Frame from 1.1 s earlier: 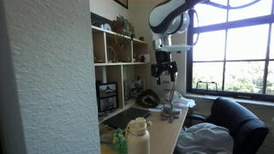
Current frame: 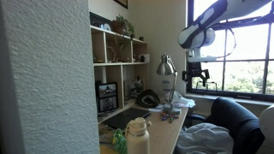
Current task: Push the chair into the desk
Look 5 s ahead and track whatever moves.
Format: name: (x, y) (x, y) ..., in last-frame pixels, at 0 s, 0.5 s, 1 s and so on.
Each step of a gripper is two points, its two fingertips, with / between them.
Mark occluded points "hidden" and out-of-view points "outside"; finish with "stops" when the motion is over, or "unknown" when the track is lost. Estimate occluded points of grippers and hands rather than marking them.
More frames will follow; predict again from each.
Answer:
black office chair: (229, 132) (229, 132) (229, 132) (229, 132) (229, 132) (228, 132) (226, 132) (217, 131) (202, 130) (191, 130) (190, 130)
gray blanket: (205, 140) (205, 140) (205, 140) (205, 140) (205, 140) (205, 140) (204, 140) (197, 138) (185, 137) (176, 136) (175, 136)
gripper: (203, 87)/(188, 87) (221, 95)/(205, 94) (233, 103)/(216, 102) (248, 105)/(230, 105) (257, 110)/(239, 109) (255, 116)/(237, 111) (253, 118)/(236, 111) (241, 112)/(225, 107) (220, 110)/(205, 106) (204, 111)/(190, 109) (202, 111)/(188, 109)

